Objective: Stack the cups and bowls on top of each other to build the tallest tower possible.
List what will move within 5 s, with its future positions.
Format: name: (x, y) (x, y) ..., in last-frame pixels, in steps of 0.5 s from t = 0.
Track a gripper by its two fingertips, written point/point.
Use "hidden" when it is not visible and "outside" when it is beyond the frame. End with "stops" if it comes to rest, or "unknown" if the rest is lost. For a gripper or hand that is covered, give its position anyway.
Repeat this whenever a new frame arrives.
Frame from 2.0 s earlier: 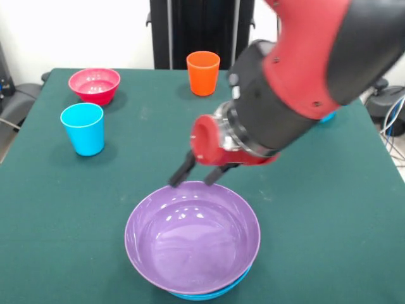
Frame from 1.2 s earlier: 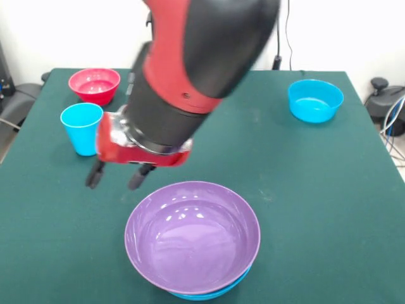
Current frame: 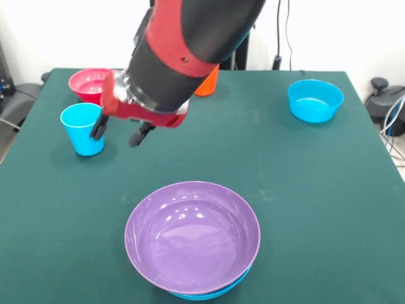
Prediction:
blue cup: (84, 129) (84, 129) (84, 129) (84, 129) (84, 129) (84, 129) (84, 129) (84, 129) (96, 126) (101, 125) (97, 127)
robot gripper: (94, 138)/(132, 145) (107, 77)/(143, 91) (95, 31)/(129, 49) (79, 26)/(111, 44) (82, 45)/(113, 60) (94, 67)/(123, 79) (95, 90)/(123, 99) (96, 114)/(122, 118) (109, 123)/(134, 126) (115, 122)/(130, 126) (110, 124)/(120, 127)

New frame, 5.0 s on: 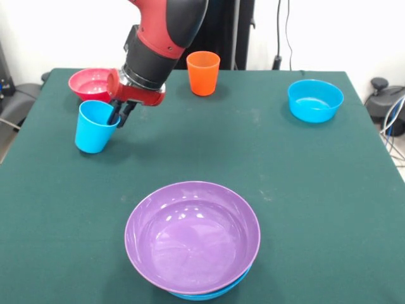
blue cup: (97, 127) (99, 128) (111, 133) (124, 150) (131, 155) (132, 134) (132, 105) (146, 141) (183, 176) (216, 196) (230, 207)
robot gripper: (110, 124)/(120, 127) (112, 125)/(122, 127) (124, 129)/(134, 130) (138, 145)/(149, 145) (146, 150)/(158, 150) (150, 129)/(163, 130) (153, 99)/(168, 101) (173, 134)/(191, 134) (209, 171)/(228, 171) (240, 193)/(257, 193) (252, 204)/(269, 203)

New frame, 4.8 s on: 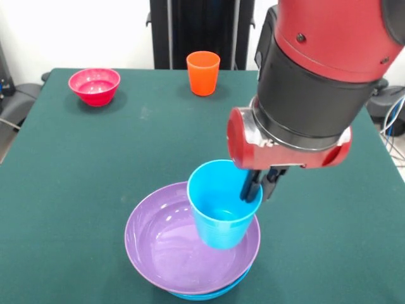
blue cup: (224, 203) (236, 212) (234, 213) (230, 210) (210, 206) (192, 205) (179, 206) (173, 202) (170, 200) (175, 198) (183, 202)
robot gripper: (247, 201)/(264, 199) (258, 209)/(276, 207) (255, 210)/(272, 209) (251, 208)/(268, 206) (231, 204)/(248, 204) (214, 203)/(230, 204) (202, 204)/(218, 206) (195, 201)/(209, 202) (191, 198)/(205, 200) (194, 196)/(208, 198) (202, 200)/(215, 201)

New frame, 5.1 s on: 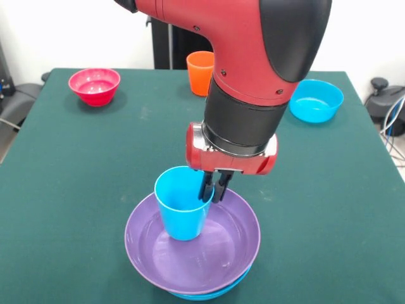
blue cup: (184, 203) (190, 205) (195, 207) (199, 213) (198, 225) (192, 233) (191, 230) (191, 229) (192, 228) (191, 225) (190, 221)
robot gripper: (203, 201)/(216, 201) (209, 203)/(222, 204) (214, 205)/(227, 205) (218, 210)/(231, 210) (218, 221)/(232, 222) (213, 230)/(227, 231) (211, 226)/(226, 228) (212, 225)/(227, 226) (213, 224)/(228, 225) (212, 222)/(226, 223) (211, 218)/(225, 219)

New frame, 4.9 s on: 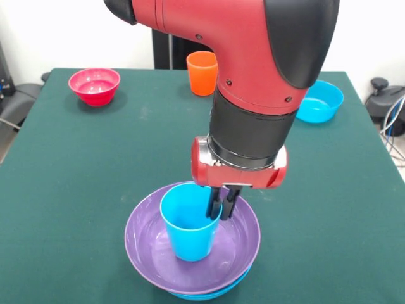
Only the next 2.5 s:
robot gripper: (211, 219)/(225, 219) (210, 216)/(223, 217) (209, 215)/(222, 217) (198, 215)/(234, 216) (197, 215)/(237, 216) (197, 215)/(237, 216)

